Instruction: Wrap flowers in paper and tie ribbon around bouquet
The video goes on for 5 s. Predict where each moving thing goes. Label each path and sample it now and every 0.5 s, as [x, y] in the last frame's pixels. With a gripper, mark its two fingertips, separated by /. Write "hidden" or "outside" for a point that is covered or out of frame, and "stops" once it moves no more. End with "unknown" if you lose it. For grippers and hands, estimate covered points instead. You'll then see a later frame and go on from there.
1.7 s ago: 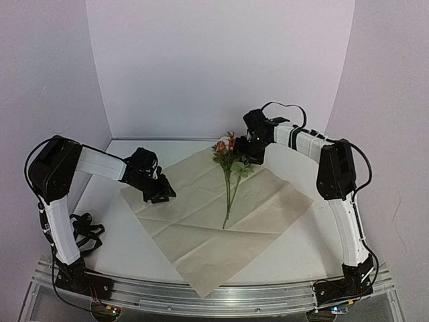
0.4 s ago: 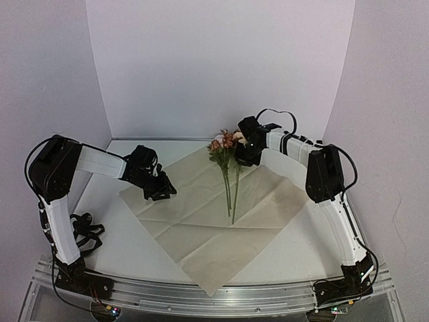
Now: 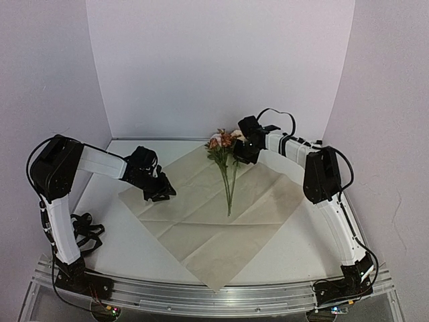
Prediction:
left gripper: [170, 199]/[176, 194] [169, 192]/[177, 186] [168, 186]/[177, 178] [167, 208]/[176, 201] [169, 238]/[179, 232] [166, 242]/[176, 236] [165, 244]/[174, 238] [167, 249]/[176, 245] [170, 258]/[180, 254] stops
right gripper: [234, 156]/[238, 160] [241, 152]/[254, 161] [249, 149]/[269, 162] [244, 202]/[264, 216] [233, 258]/[251, 272] [223, 269]/[237, 282] [217, 270]/[226, 281] [222, 271]/[227, 277] [226, 271]/[233, 278] [225, 273]/[230, 278] [223, 275]/[227, 279]

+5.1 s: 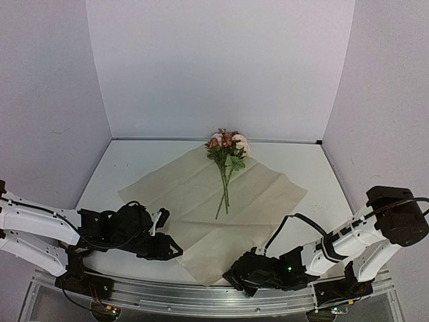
wrapping paper: [213, 204] [213, 204] [213, 204] [213, 204] [213, 204] [213, 204] [213, 203] [213, 199] [213, 195] [212, 191] [212, 191]
left gripper: [173, 256]/[183, 253] [170, 258]/[179, 256] [168, 263]/[178, 260] [176, 265]/[185, 262] [183, 265]/[192, 263] [185, 257]/[193, 255] [181, 233]/[190, 228] [186, 223]/[195, 219] [192, 214]/[200, 210] [196, 207]/[204, 204] [196, 217]/[203, 215]
right gripper: [223, 275]/[227, 279] [222, 272]/[227, 278] [221, 270]/[230, 279] [216, 271]/[224, 282] [211, 273]/[219, 285] [219, 275]/[222, 278] [213, 254]/[217, 257] [217, 225]/[220, 228] [220, 197]/[223, 200] [223, 171]/[225, 176] [225, 168]/[227, 180]

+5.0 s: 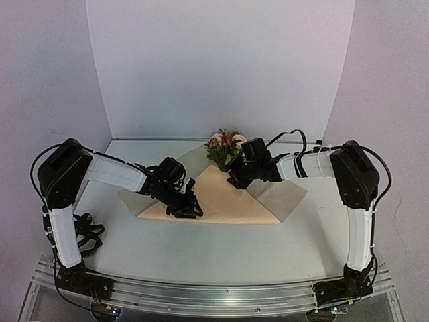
wrapping paper: [212, 191] [212, 191] [212, 191] [212, 191] [212, 191] [212, 191] [212, 191] [212, 190] [209, 188] [204, 187] [200, 187]
left gripper: [196, 217]/[203, 215] [202, 208]/[209, 205] [213, 205]/[220, 203] [231, 213]/[237, 211] [234, 218]/[240, 216] [233, 219]/[239, 217] [233, 219]/[239, 217] [234, 219]/[240, 218] [233, 219]/[239, 217] [221, 204]/[227, 201] [205, 212]/[210, 210]
right gripper: [225, 168]/[227, 180] [238, 175]/[247, 186] [264, 213]/[275, 224] [273, 223]/[283, 234] [273, 221]/[280, 229] [272, 218]/[278, 224] [273, 216]/[277, 220] [274, 211]/[276, 214] [264, 203]/[266, 206] [251, 199]/[255, 202] [238, 194]/[241, 196]

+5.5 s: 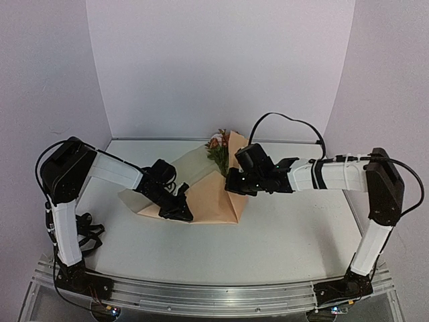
left gripper: [190, 221]/[193, 219] [190, 215]/[194, 213] [190, 207]/[194, 204] [196, 186]/[202, 181] [206, 176]/[214, 170] [209, 175]/[216, 169] [207, 179]/[211, 178] [206, 173]/[210, 171] [206, 166]/[210, 163] [208, 170]/[212, 167] [213, 190]/[216, 187]
right gripper: [225, 188]/[227, 191] [216, 192]/[219, 194] [208, 195]/[210, 198] [213, 189]/[216, 192] [225, 181]/[228, 184] [241, 190]/[244, 192] [235, 190]/[238, 193] [234, 195]/[238, 199] [233, 200]/[238, 205] [232, 204]/[238, 209] [231, 205]/[237, 210]

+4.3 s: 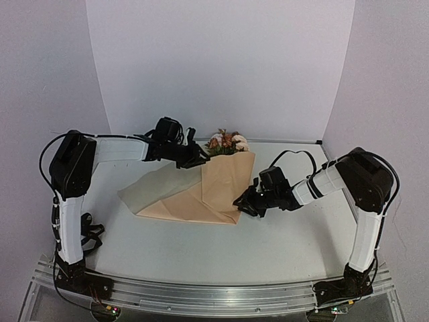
left gripper: [206, 162]/[210, 159] [211, 182]/[214, 179] [215, 202]/[218, 199] [218, 206]/[221, 204] [221, 210]/[224, 208] [223, 212]/[226, 210] [223, 212]/[226, 210] [219, 202]/[222, 200] [212, 189]/[217, 185] [193, 178]/[199, 172] [141, 212]/[149, 204]
right gripper: [233, 203]/[238, 209] [232, 204]/[237, 210] [231, 205]/[236, 211] [231, 206]/[235, 211] [231, 206]/[235, 211] [234, 199]/[238, 204] [244, 176]/[246, 181] [248, 160]/[250, 165] [251, 143]/[254, 150] [242, 142]/[246, 148] [224, 180]/[230, 185]

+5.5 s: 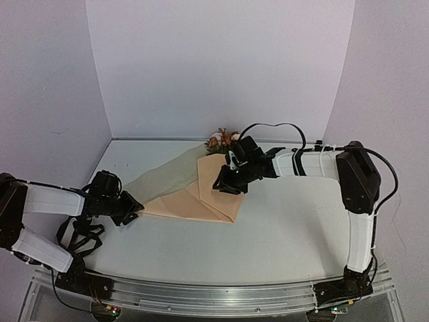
wrapping paper: [195, 186] [195, 186] [196, 184] [198, 181] [205, 178] [206, 178] [209, 178] [211, 178] stops
left gripper: [138, 216]/[144, 208] [139, 214]/[143, 209] [143, 201]/[146, 197] [151, 187]/[154, 183] [181, 178]/[183, 175] [185, 179]/[187, 176] [190, 179]/[192, 176] [196, 173]/[198, 171] [202, 169]/[203, 167] [201, 171]/[202, 168] [200, 173]/[201, 170]
right gripper: [212, 187]/[219, 191] [205, 191]/[211, 194] [202, 195]/[208, 198] [200, 198]/[207, 201] [200, 195]/[207, 198] [211, 184]/[219, 188] [232, 205]/[243, 207] [231, 206]/[241, 208] [228, 207]/[237, 209] [214, 205]/[222, 208] [201, 204]/[206, 208]

